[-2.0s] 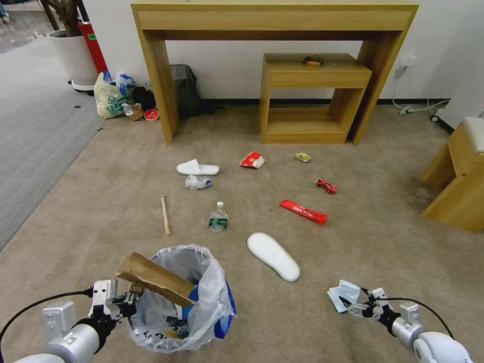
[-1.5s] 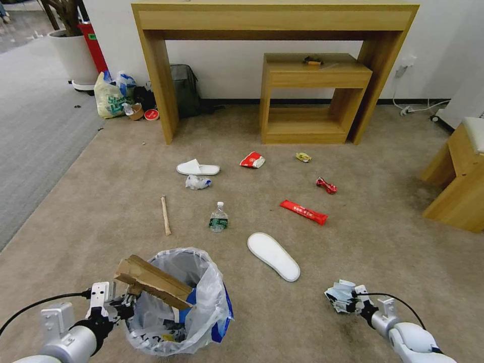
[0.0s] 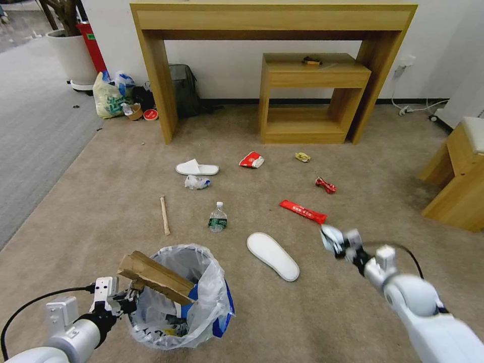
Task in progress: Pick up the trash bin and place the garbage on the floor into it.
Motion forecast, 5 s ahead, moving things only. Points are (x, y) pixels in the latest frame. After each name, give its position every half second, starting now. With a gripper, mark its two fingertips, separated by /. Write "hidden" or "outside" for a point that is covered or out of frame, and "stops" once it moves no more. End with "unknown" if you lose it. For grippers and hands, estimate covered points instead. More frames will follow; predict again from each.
blue trash bin with plastic liner: (181, 296) (183, 292) (183, 289) (183, 285) (184, 284) (185, 284) (186, 284) (186, 284) (186, 284) (184, 285) (181, 286)
brown cardboard piece: (156, 278) (160, 273) (159, 270) (160, 267) (160, 266) (160, 266) (162, 267) (168, 270) (173, 273) (173, 275) (170, 276)
light blue face mask: (332, 240) (243, 213) (187, 247) (173, 276) (176, 280) (178, 281) (179, 282) (180, 280) (181, 279) (180, 295) (181, 301)
robot's left gripper: (145, 284)/(146, 284) (148, 279)/(148, 279) (149, 275)/(149, 275) (149, 273)/(150, 273) (151, 272)/(152, 272) (151, 272)/(151, 272) (152, 272)/(152, 272) (152, 272)/(152, 272) (152, 272)/(152, 272) (150, 272)/(151, 272) (146, 274)/(146, 274)
robot's right gripper: (322, 229)/(322, 229) (232, 201)/(231, 201) (161, 254)/(161, 254) (168, 271)/(161, 281) (181, 255)/(160, 282) (183, 246)/(160, 275) (190, 244)/(168, 275) (199, 230)/(178, 260) (192, 225)/(168, 253) (197, 209)/(173, 233) (262, 202)/(238, 216)

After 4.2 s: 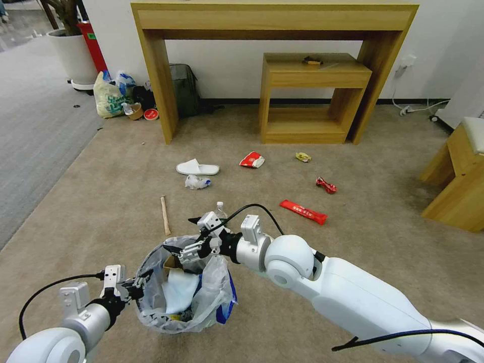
light blue face mask: (180, 291) (181, 297) (182, 303) (182, 304) (182, 306) (181, 306) (182, 306) (184, 306) (184, 305) stops
white slipper: (273, 256) (273, 256) (273, 256) (273, 256) (273, 256) (273, 256) (273, 256) (272, 254) (279, 244) (282, 195) (221, 169)
robot's right gripper: (190, 220)/(166, 247) (220, 197)/(195, 217) (278, 212)/(255, 223) (300, 238)/(280, 246) (306, 255)/(289, 265) (293, 259)/(276, 269) (292, 259)/(276, 268) (283, 262)/(277, 265) (283, 255)/(282, 255) (288, 213)/(287, 214) (228, 192)/(227, 192)

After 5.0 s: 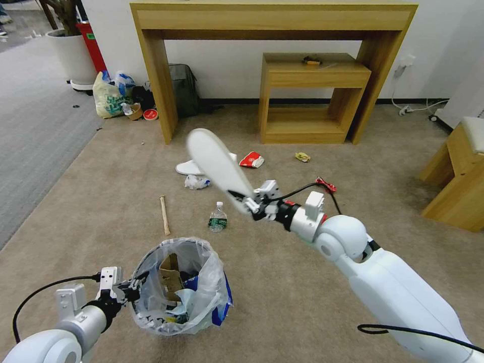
white slipper: (221, 169) (163, 197) (139, 236) (144, 247) (154, 255) (164, 264) (169, 270) (166, 270) (164, 273) (165, 277) (167, 279)
robot's right gripper: (228, 192)/(227, 192) (176, 224)/(176, 225) (156, 258)/(156, 259) (163, 272)/(162, 273) (174, 267)/(164, 288) (189, 255)/(171, 291) (192, 242)/(173, 277) (233, 204)/(208, 225) (314, 205)/(286, 213) (330, 211)/(300, 217) (323, 207)/(293, 214)

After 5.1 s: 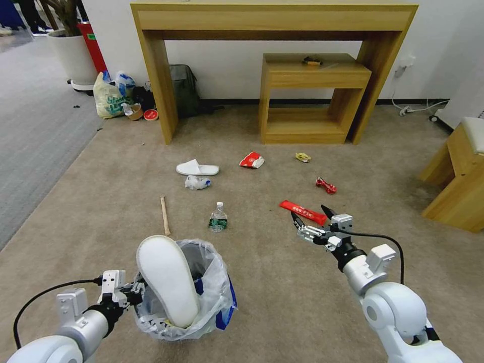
blue trash bin with plastic liner: (185, 290) (185, 289) (185, 289) (185, 288) (184, 288) (183, 287) (181, 288) (181, 286) (181, 283) stops
white slipper: (168, 280) (167, 279) (167, 279) (167, 279) (166, 278) (166, 278) (164, 278) (163, 276) (163, 273) stops
long tan stick: (166, 216) (170, 224) (178, 233) (198, 242) (220, 253) (248, 265) (256, 270) stops
clear bottle with green label: (219, 218) (225, 227) (235, 236) (257, 246) (282, 257) (312, 270) (322, 275) stops
robot's right gripper: (321, 207)/(291, 213) (313, 210)/(284, 218) (308, 213)/(279, 221) (305, 214)/(276, 223) (304, 215)/(275, 224) (303, 218)/(274, 226) (306, 227)/(281, 235) (291, 244)/(271, 256) (278, 256)/(258, 268) (270, 260)/(251, 272) (267, 264)/(251, 274)

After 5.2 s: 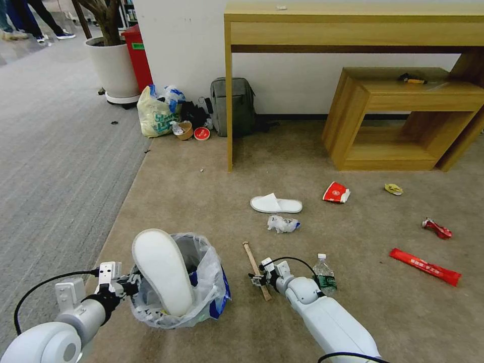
blue trash bin with plastic liner: (180, 281) (181, 281) (181, 281) (181, 281) (182, 281) (185, 280) (190, 279) (189, 278) stops
white slipper: (163, 271) (164, 271) (165, 271) (165, 271) (166, 271) (170, 270) (175, 269) (175, 267) stops
long tan stick: (257, 271) (256, 271) (254, 253) (252, 235) (243, 209) (202, 168) (155, 200) (155, 219) (156, 238) (160, 262) (159, 269)
robot's left gripper: (146, 270)/(146, 270) (147, 270)/(147, 270) (148, 270)/(148, 270) (148, 270)/(148, 270) (149, 268)/(149, 268) (153, 267)/(153, 267) (160, 265)/(160, 265) (160, 264)/(160, 264) (158, 263)/(158, 263) (157, 262)/(157, 262) (154, 264)/(154, 264)
robot's right gripper: (265, 266)/(250, 274) (262, 268)/(250, 275) (255, 271)/(253, 273) (255, 265)/(255, 265) (245, 201)/(245, 201) (197, 173)/(197, 173) (151, 210)/(151, 210) (153, 234)/(152, 234) (160, 244)/(159, 245) (170, 242)/(155, 257) (197, 217)/(170, 240)

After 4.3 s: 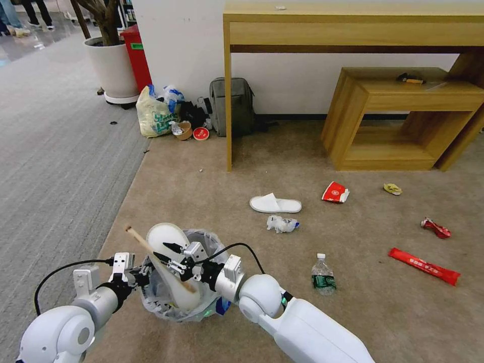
long tan stick: (160, 259) (160, 267) (159, 274) (159, 279) stops
clear bottle with green label: (324, 276) (324, 276) (324, 276) (324, 276) (324, 276) (324, 276) (324, 276) (321, 276) (319, 277) (316, 280) (312, 282)
robot's right gripper: (165, 245)/(156, 254) (182, 227)/(158, 250) (226, 211)/(200, 228) (284, 222)/(258, 230) (328, 253)/(303, 255) (349, 276)/(324, 275) (345, 288)/(320, 285) (337, 284)/(319, 282) (332, 285)/(320, 284) (334, 289)/(320, 287) (325, 289)/(321, 288)

